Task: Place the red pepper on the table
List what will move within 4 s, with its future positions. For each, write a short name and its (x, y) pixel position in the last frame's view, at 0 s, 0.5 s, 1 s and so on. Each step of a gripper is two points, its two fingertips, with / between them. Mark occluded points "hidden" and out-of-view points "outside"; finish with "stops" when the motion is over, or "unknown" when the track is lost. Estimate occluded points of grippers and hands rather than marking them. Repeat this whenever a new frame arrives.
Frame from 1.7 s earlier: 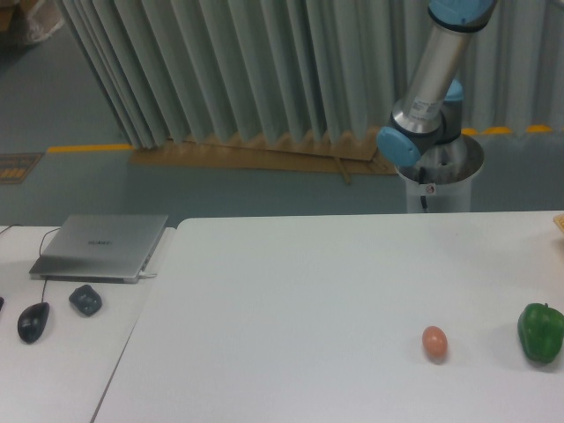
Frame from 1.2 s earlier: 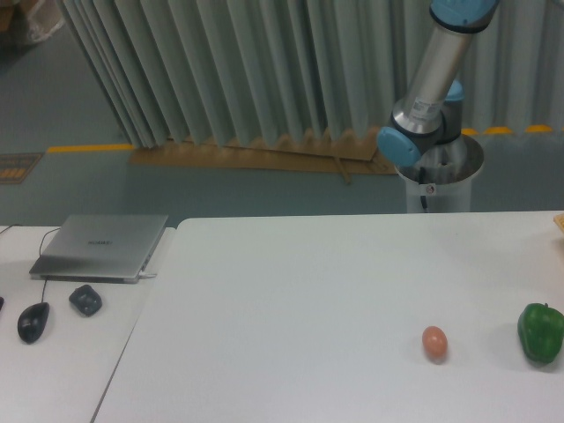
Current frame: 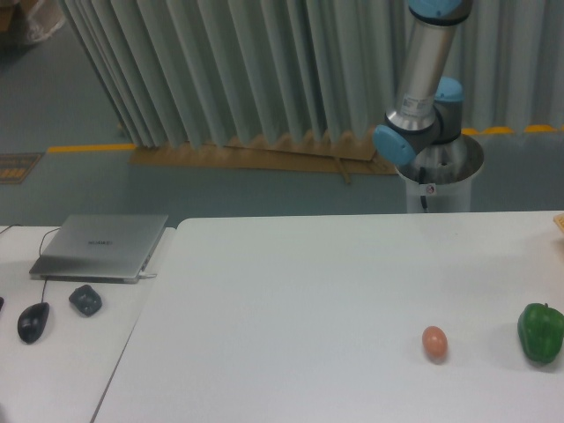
red bell pepper: hidden hidden (541, 273) (519, 294) (510, 323) (518, 348) (522, 374) stops
gripper: outside outside outside/(558, 249) (526, 299)/(491, 291) (518, 325)/(483, 319) (542, 338)/(506, 334) (516, 341)/(481, 336) (525, 322)/(470, 311) (550, 299)/(501, 274)

